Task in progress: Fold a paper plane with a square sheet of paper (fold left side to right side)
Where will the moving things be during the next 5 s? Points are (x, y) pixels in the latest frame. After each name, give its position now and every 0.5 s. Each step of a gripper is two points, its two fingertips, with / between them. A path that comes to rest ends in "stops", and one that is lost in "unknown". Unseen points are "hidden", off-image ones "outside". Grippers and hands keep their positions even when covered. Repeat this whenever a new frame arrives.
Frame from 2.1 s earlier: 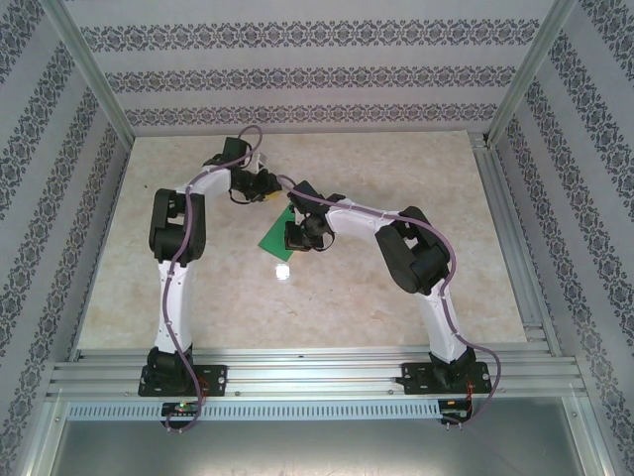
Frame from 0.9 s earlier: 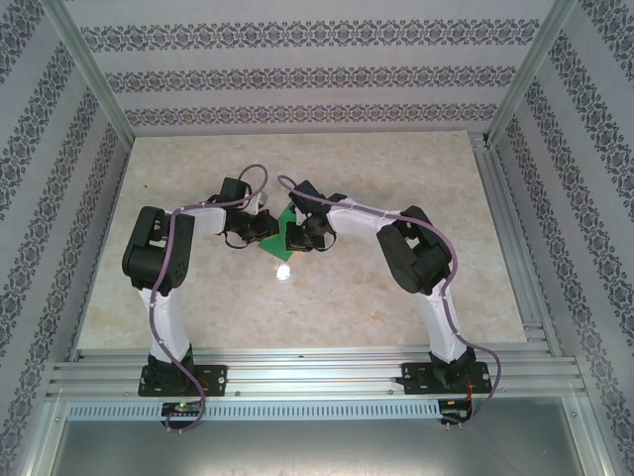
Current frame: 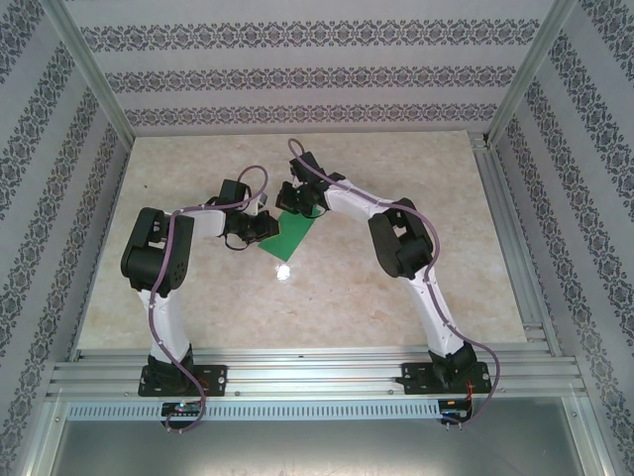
green paper sheet: (289, 229) (289, 229) (289, 229) (289, 229) (289, 229) (289, 229) (287, 229) (288, 227) (289, 227) (305, 226) (357, 222)
robot's left gripper: (277, 234)/(280, 233) (277, 234)/(279, 233) (277, 234)/(279, 233) (277, 234)/(279, 233) (277, 234)/(279, 233) (277, 234)/(279, 233) (276, 234)/(281, 232) (259, 206)/(270, 201) (250, 228)/(261, 222) stops
robot's right gripper: (278, 207)/(279, 207) (277, 213)/(278, 213) (282, 210)/(282, 210) (287, 206)/(288, 206) (291, 200)/(293, 200) (287, 235)/(289, 235) (286, 247)/(289, 248) (309, 211)/(321, 216) (295, 221)/(301, 224) (315, 211)/(315, 211) (360, 214)/(360, 214)

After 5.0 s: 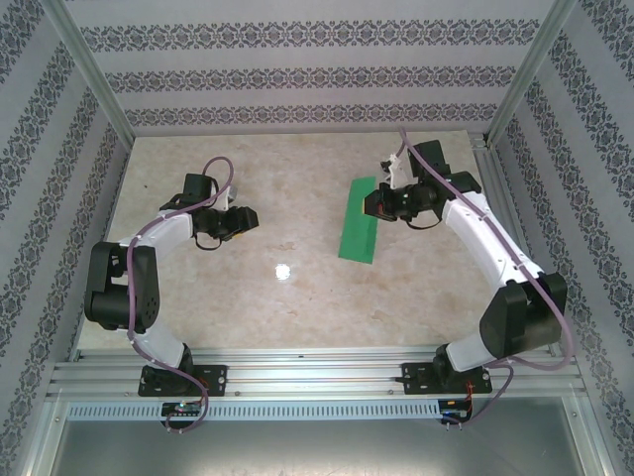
green paper sheet: (360, 220) (323, 248) stops
robot's left gripper: (247, 230)/(258, 224) (247, 232)/(258, 226) (253, 233)/(263, 228) (307, 241)/(312, 239) (311, 247)/(316, 245) stops
robot's right gripper: (362, 211)/(362, 211) (318, 238)/(318, 238) (329, 220)/(345, 224) (344, 238)/(350, 240) (320, 252)/(323, 253) (322, 268)/(325, 269) (324, 272)/(327, 273) (325, 263)/(333, 265) (319, 266)/(325, 268) (326, 273)/(331, 274) (329, 271)/(334, 272)

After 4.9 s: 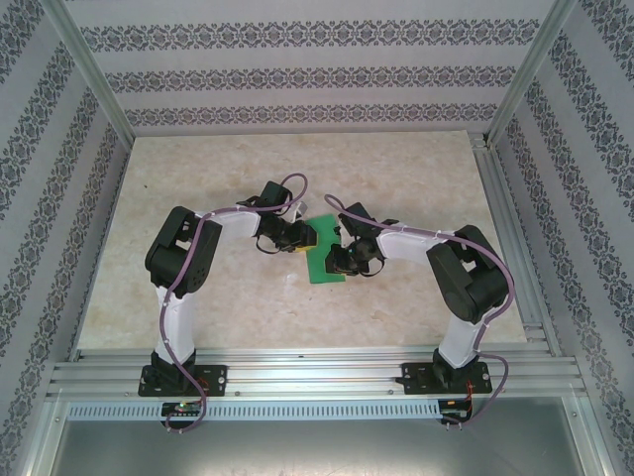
robot's left gripper: (310, 248)/(317, 245) (312, 234)/(319, 232) (309, 232)/(316, 230) (304, 228)/(311, 225) (304, 225)/(310, 221) (297, 209)/(304, 205) (262, 201)/(272, 198) (307, 254)/(315, 253) (310, 256)/(316, 255) (311, 257)/(317, 255) (316, 265)/(322, 267)
robot's right gripper: (328, 271)/(334, 272) (329, 272)/(334, 273) (328, 272)/(334, 272) (328, 271)/(333, 272) (328, 271)/(333, 272) (325, 270)/(332, 271) (323, 242)/(339, 244) (336, 261)/(343, 263) (319, 235)/(323, 237) (309, 226)/(312, 228) (311, 228)/(314, 230)

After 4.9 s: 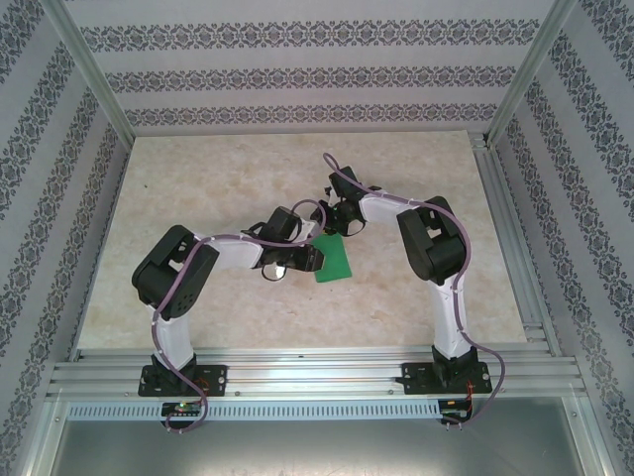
robot's left gripper: (317, 264)/(323, 265) (316, 272)/(323, 275) (324, 283)/(330, 286) (317, 298)/(324, 303) (304, 264)/(317, 271) (304, 257)/(317, 265) (303, 256)/(316, 264) (303, 256)/(316, 263) (302, 255)/(315, 263) (301, 256)/(315, 265) (306, 260)/(319, 269)
robot's right gripper: (311, 228)/(314, 229) (311, 228)/(314, 230) (312, 228)/(314, 230) (310, 225)/(315, 228) (334, 216)/(346, 221) (341, 265)/(351, 269) (341, 270)/(351, 274) (342, 275)/(351, 278) (338, 272)/(348, 276) (337, 269)/(348, 272) (330, 258)/(340, 263)

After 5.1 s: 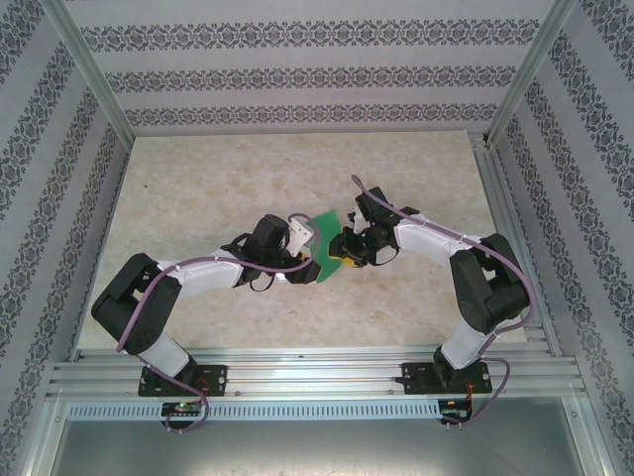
robot's left gripper: (307, 260)/(320, 270) (314, 270)/(328, 282) (324, 267)/(336, 279) (329, 269)/(330, 270) (331, 265)/(331, 265) (323, 263)/(323, 263) (316, 264)/(317, 264) (316, 263)/(316, 264) stops
robot's right gripper: (330, 257)/(339, 262) (328, 257)/(337, 262) (328, 257)/(335, 262) (331, 260)/(339, 265) (333, 252)/(346, 261) (342, 250)/(350, 255) (340, 271)/(345, 273) stops

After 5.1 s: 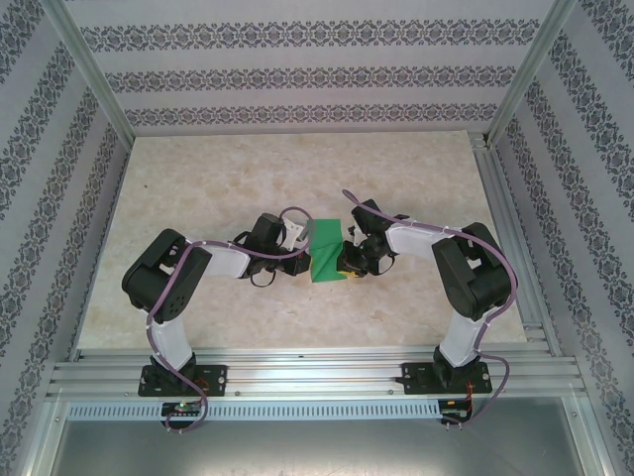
robot's left gripper: (310, 263)/(311, 263) (311, 263)/(311, 264) (311, 264)/(311, 264) (311, 263)/(311, 264) (312, 263)/(312, 263) (313, 263)/(313, 263) (313, 262)/(313, 263) (306, 252)/(306, 252) (319, 248)/(320, 248) (319, 253)/(319, 253) (319, 255)/(319, 255)
robot's right gripper: (339, 273)/(343, 274) (338, 270)/(345, 272) (325, 257)/(328, 258) (320, 257)/(323, 258) (320, 256)/(323, 257) (321, 259)/(324, 260) (323, 262)/(326, 264) (322, 263)/(325, 264) (322, 263)/(325, 264) (322, 262)/(325, 263) (328, 254)/(328, 254)

